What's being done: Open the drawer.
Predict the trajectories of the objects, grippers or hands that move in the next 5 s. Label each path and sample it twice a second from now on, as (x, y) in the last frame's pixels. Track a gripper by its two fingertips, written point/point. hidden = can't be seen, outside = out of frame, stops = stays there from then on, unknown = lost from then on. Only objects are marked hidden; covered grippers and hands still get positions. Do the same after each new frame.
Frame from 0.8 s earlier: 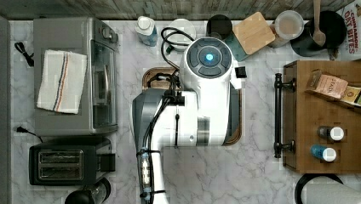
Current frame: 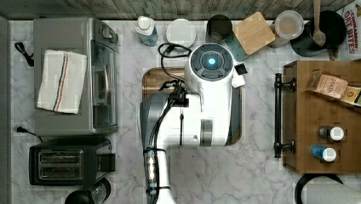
wooden drawer with black handle: (318, 116) (318, 116) (318, 116) (318, 116) (318, 116) (318, 116) (318, 116) (318, 116) (318, 116) (315, 116) (309, 116)
robot gripper: (206, 85)/(208, 85) (222, 97)/(225, 95) (258, 109)/(259, 107) (283, 120)/(285, 118) (286, 122)/(288, 120) (286, 121)/(288, 119) (285, 119)/(287, 117) (284, 118)/(285, 116) (281, 118)/(283, 116) (276, 118)/(278, 115) (270, 117)/(272, 115)

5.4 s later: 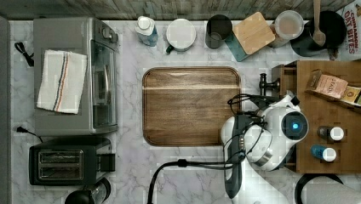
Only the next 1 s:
wooden drawer with black handle: (305, 116) (281, 116) (267, 116)
robot gripper: (265, 117)/(267, 115) (241, 117)/(243, 115) (227, 117)/(228, 114)

